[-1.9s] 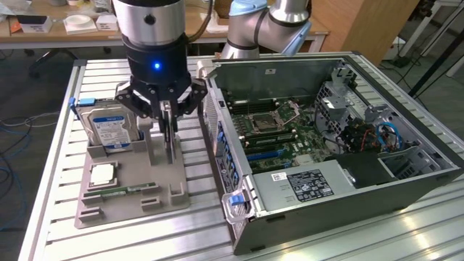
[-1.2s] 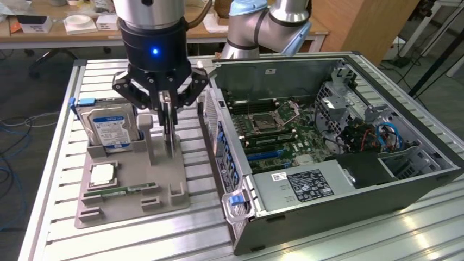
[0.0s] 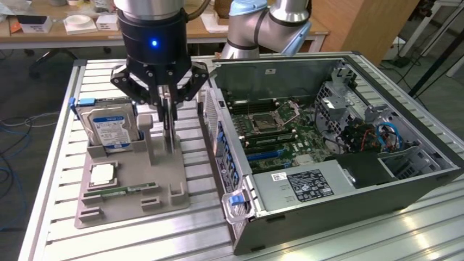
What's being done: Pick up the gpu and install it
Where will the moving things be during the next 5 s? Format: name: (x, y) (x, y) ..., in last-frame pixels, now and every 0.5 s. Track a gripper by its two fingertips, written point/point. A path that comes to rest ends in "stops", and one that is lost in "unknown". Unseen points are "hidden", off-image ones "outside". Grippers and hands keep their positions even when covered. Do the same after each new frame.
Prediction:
graphics card: (167, 120) (167, 113) (166, 104) (166, 97) (167, 93) (172, 92) (182, 91) (193, 90) (205, 89) (216, 88) (225, 87)
gripper: (173, 118)/(163, 119) (173, 111)/(162, 112) (172, 103)/(161, 104) (171, 95)/(160, 95) (171, 94)/(160, 95) (177, 93)/(166, 94) (187, 91)/(176, 92) (198, 90)/(187, 91) (209, 89)/(199, 89) (219, 87)/(209, 88) (229, 86)/(219, 86)

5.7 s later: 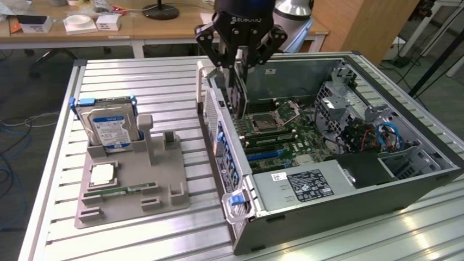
graphics card: (238, 86) (245, 85) (253, 83) (260, 82) (268, 81) (270, 81) (271, 81) (278, 81) (282, 80) stops
gripper: (239, 85)/(230, 85) (247, 84)/(237, 84) (254, 83)/(244, 84) (261, 82)/(252, 83) (269, 82)/(260, 82) (270, 82)/(261, 82) (273, 81)/(264, 82) (280, 81)/(272, 81) (285, 81)/(277, 81) stops

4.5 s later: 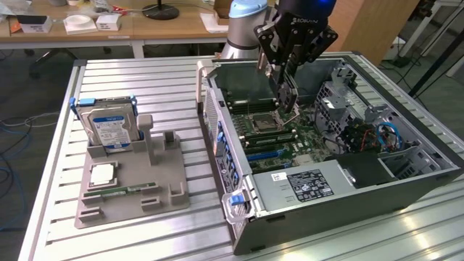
graphics card: (283, 80) (283, 80) (283, 80) (286, 80) (293, 79) (298, 79) stops
gripper: (286, 81)/(277, 81) (286, 81)/(277, 81) (286, 81)/(277, 81) (290, 80)/(281, 81) (297, 80)/(288, 80) (302, 80)/(293, 80) stops

